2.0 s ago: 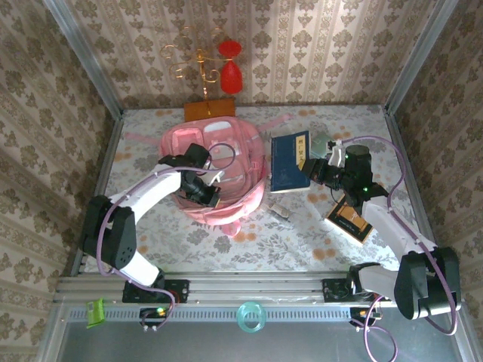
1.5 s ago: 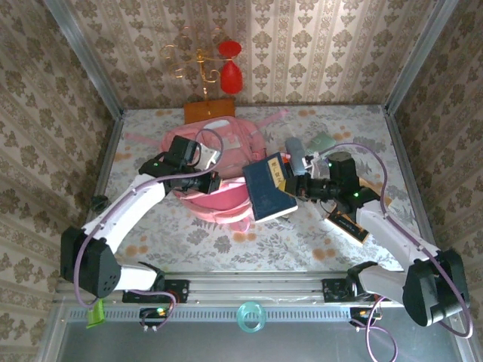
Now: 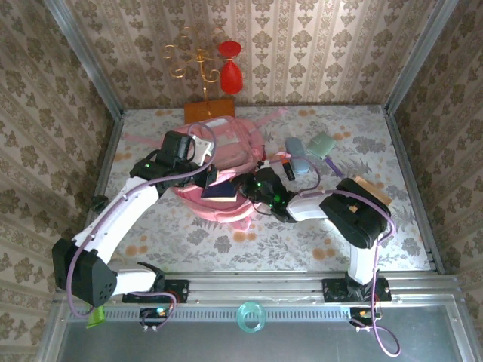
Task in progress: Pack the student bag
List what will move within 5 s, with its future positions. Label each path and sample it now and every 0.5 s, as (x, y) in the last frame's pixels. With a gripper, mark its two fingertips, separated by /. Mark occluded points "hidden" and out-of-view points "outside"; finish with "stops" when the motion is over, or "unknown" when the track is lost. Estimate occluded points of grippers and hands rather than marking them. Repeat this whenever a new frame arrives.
robot's left gripper: (217, 173)/(217, 173) (216, 173)/(216, 173) (215, 171)/(215, 172) (207, 174)/(208, 174) (203, 167)/(221, 170) (273, 178)/(289, 185) (318, 198)/(332, 206) (331, 205)/(341, 210) (323, 213)/(329, 215) (319, 212)/(325, 214) (328, 199)/(338, 202)
robot's right gripper: (233, 179)/(234, 180) (228, 168)/(229, 169) (241, 169)/(251, 177) (250, 177)/(262, 181) (320, 168)/(338, 175) (366, 194)/(384, 215) (347, 203)/(360, 219) (351, 204)/(367, 222) (342, 205)/(350, 218) (340, 202)/(352, 215) (359, 204)/(376, 223)

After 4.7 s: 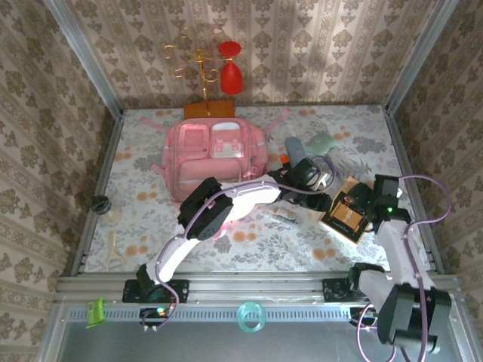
brown and black book: (352, 211) (352, 211) (347, 211) (346, 210) (345, 210) (337, 189) (322, 154) (314, 146) (310, 148) (308, 153) (306, 156)
robot's left gripper: (322, 205)/(330, 208) (326, 200)/(337, 204) (330, 205)/(337, 207) (330, 202)/(340, 204) (333, 203)/(338, 204) (327, 197)/(327, 197) (304, 146)/(304, 146) (297, 145)/(297, 145) (254, 152)/(265, 153) (214, 189)/(224, 205) (209, 200)/(213, 209)
robot's right gripper: (356, 193)/(373, 210) (356, 203)/(371, 220) (353, 211)/(363, 225) (352, 212)/(361, 226) (352, 213)/(361, 226) (349, 193)/(364, 211) (328, 166)/(338, 180) (313, 155)/(317, 160) (316, 155)/(318, 157) (308, 164)/(310, 166) (308, 165)/(310, 167)

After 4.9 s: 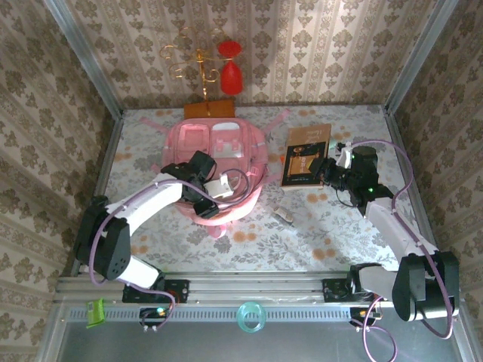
brown and black book: (306, 156) (306, 158) (277, 193) (241, 198) (235, 187) (240, 184) (229, 180) (222, 172) (217, 162) (223, 164) (223, 164)
robot's left gripper: (209, 199)/(214, 211) (213, 201)/(213, 201) (211, 169)/(212, 169) (213, 166)/(214, 166) (214, 163)/(214, 163) (213, 162)/(214, 162) (213, 162)/(214, 162) (213, 162)/(214, 162) (214, 162)/(214, 162) (213, 161)/(213, 161) (212, 171)/(212, 171)
robot's right gripper: (308, 165)/(310, 167) (308, 167)/(310, 168) (280, 200)/(282, 202) (245, 202)/(247, 204) (239, 192)/(241, 194) (244, 189)/(245, 191) (234, 186)/(236, 188) (226, 176)/(228, 178) (221, 169)/(223, 170) (225, 168)/(237, 174) (261, 174)/(277, 176)

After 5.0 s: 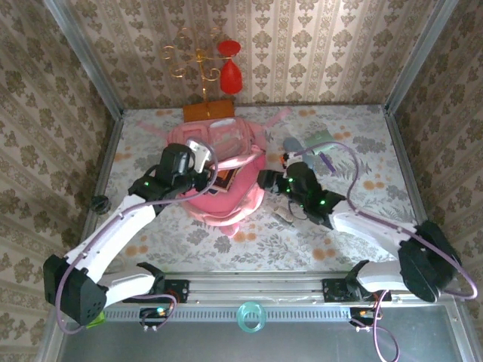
pink backpack: (217, 170) (213, 172) (205, 176) (199, 170) (200, 168) (199, 167) (206, 162) (208, 161) stops
robot's left gripper: (212, 170)/(212, 170) (224, 180)/(224, 180) (229, 191)/(229, 191) (239, 162)/(239, 163) (235, 152)/(253, 158) (183, 187)/(203, 186) (183, 194)/(202, 193) (199, 190)/(213, 203) (199, 201)/(204, 213) (201, 200)/(203, 208) (203, 194)/(203, 195)
robot's right gripper: (261, 174)/(276, 176) (269, 174)/(280, 176) (244, 160)/(250, 161) (253, 147)/(263, 148) (272, 165)/(286, 164) (237, 198)/(250, 198) (257, 168)/(259, 168) (256, 163)/(263, 165) (259, 163)/(266, 165) (261, 170)/(268, 172) (247, 203)/(255, 201)

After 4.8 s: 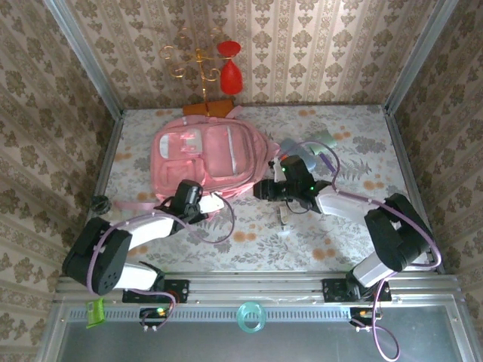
orange and black highlighter: (288, 167) (288, 167) (288, 167) (288, 167) (288, 168) (291, 172) (293, 176) (294, 176) (294, 176) (294, 176) hidden
robot's left gripper: (202, 200)/(202, 200) (206, 192)/(207, 193) (206, 193)/(206, 194) (206, 193)/(206, 193) (206, 193)/(206, 193) (207, 194)/(207, 194) (201, 190)/(201, 190) (195, 183)/(206, 197) (230, 196)/(233, 211) (237, 191)/(238, 197) (233, 192)/(233, 193)
robot's right gripper: (254, 191)/(262, 191) (224, 215)/(232, 208) (213, 204)/(220, 198) (214, 198)/(219, 195) (216, 196)/(217, 196) (233, 200)/(233, 200) (265, 192)/(265, 192) (253, 202)/(253, 202) (246, 205)/(246, 205) (246, 207)/(246, 206) (259, 200)/(260, 200)

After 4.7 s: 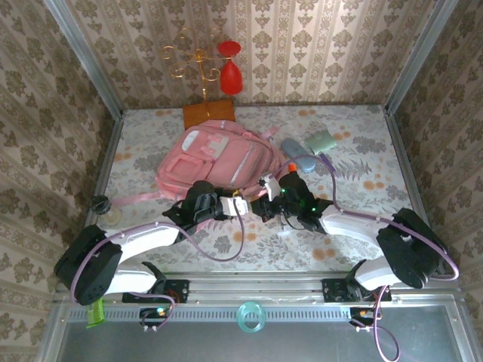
pink backpack: (217, 162) (214, 165) (211, 167) (207, 170) (206, 171) (204, 174) (204, 179) (203, 182) (202, 184) (201, 185) (215, 179)
robot's left gripper: (239, 193)/(239, 194) (228, 194)/(228, 195) (214, 193)/(218, 203) (236, 187)/(244, 206) (245, 198)/(245, 198) (229, 204)/(230, 204) (210, 196)/(221, 210) (241, 189)/(249, 202) (232, 199)/(233, 200) (226, 207)/(227, 208) (249, 201)/(249, 202)
robot's right gripper: (249, 205)/(249, 205) (264, 199)/(264, 199) (268, 193)/(268, 193) (256, 201)/(256, 201) (257, 202)/(257, 202) (268, 190)/(268, 190) (264, 189)/(265, 189) (256, 197)/(256, 197) (256, 192)/(256, 191) (261, 175)/(262, 175) (276, 170)/(276, 170)

